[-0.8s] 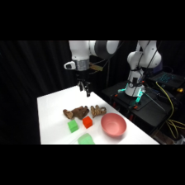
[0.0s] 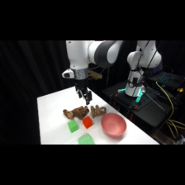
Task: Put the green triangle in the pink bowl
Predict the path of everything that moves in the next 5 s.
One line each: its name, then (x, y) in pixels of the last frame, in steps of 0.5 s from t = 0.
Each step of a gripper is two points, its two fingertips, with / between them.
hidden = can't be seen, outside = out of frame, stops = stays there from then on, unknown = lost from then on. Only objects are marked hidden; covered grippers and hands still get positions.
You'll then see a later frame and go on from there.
green triangular block: (86, 141) (86, 141) (86, 141) (86, 141) (86, 141) (86, 141) (85, 137) (87, 130) (99, 119) (111, 115) (113, 115)
gripper: (80, 97)/(87, 104) (83, 110)/(92, 118) (87, 125)/(98, 134) (78, 131)/(89, 141) (81, 132)/(91, 141) (86, 136)/(92, 140) (85, 135)/(90, 139) (85, 121)/(90, 125) (98, 113)/(103, 116) (109, 110)/(114, 113) (111, 110)/(116, 113)

